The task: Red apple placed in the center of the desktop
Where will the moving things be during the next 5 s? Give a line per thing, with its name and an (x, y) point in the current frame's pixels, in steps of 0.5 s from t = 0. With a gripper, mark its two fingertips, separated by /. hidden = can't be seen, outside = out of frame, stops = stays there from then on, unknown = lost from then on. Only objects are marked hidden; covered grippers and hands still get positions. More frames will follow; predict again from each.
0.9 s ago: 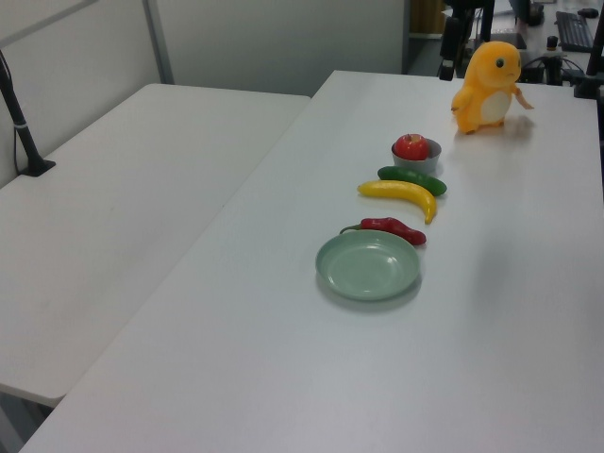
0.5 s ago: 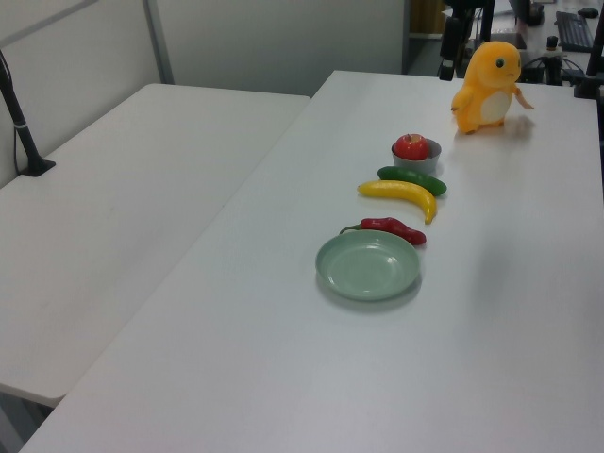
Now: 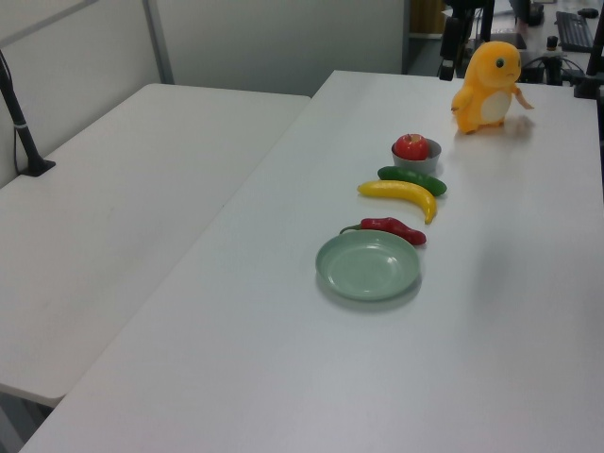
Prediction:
red apple: (412, 150) (412, 150) (412, 150) (412, 150) (412, 150) (412, 150) (412, 150) (412, 151) (414, 150) (419, 122) (454, 106)
black robot gripper: (445, 79)/(449, 59) (446, 79)/(450, 60) (452, 80)/(454, 60) (432, 79)/(436, 59) (412, 88)/(417, 67) (409, 114)/(413, 93) (410, 142)/(415, 120) (413, 156)/(416, 137) (415, 159)/(417, 142) (420, 129)/(422, 113) (458, 113)/(457, 98)

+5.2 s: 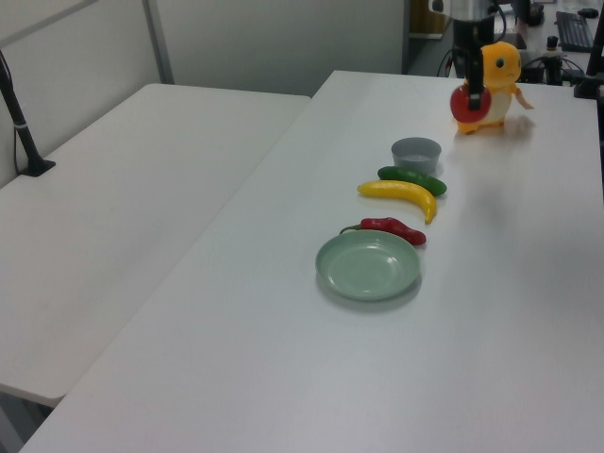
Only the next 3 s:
red apple: (470, 103) (487, 165) (463, 203) stops
black robot gripper: (475, 109)/(472, 94) (493, 172)/(489, 156) (466, 212)/(466, 194) (462, 216)/(463, 198) (454, 170)/(456, 145) (448, 99)/(449, 77) (443, 76)/(445, 56)

